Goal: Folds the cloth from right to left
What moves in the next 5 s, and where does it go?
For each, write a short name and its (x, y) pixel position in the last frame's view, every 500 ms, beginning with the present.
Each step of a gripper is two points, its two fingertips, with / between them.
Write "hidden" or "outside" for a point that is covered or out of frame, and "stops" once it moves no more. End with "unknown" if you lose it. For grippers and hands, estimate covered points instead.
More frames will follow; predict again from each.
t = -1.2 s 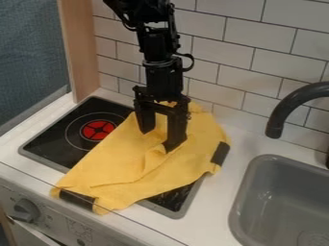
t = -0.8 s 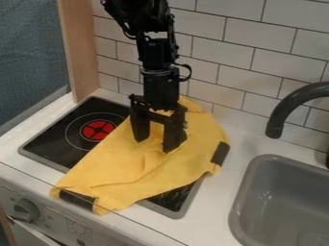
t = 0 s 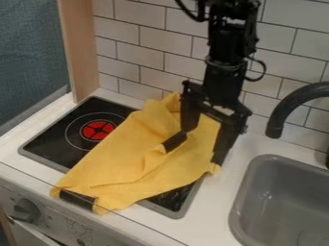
yellow cloth: (147, 156) (147, 156) (147, 156) (147, 157) (148, 159) (147, 160) (139, 159) (134, 159) (131, 158) (129, 157) (128, 157)
black robot gripper: (187, 131)/(218, 158) (197, 146)/(227, 168) (199, 158)/(226, 181) (198, 164)/(220, 182) (201, 169)/(214, 179) (196, 170)/(202, 174) (164, 154)/(170, 158) (143, 147)/(150, 151) (131, 146)/(137, 150) (118, 145)/(123, 149) (108, 139)/(124, 148)

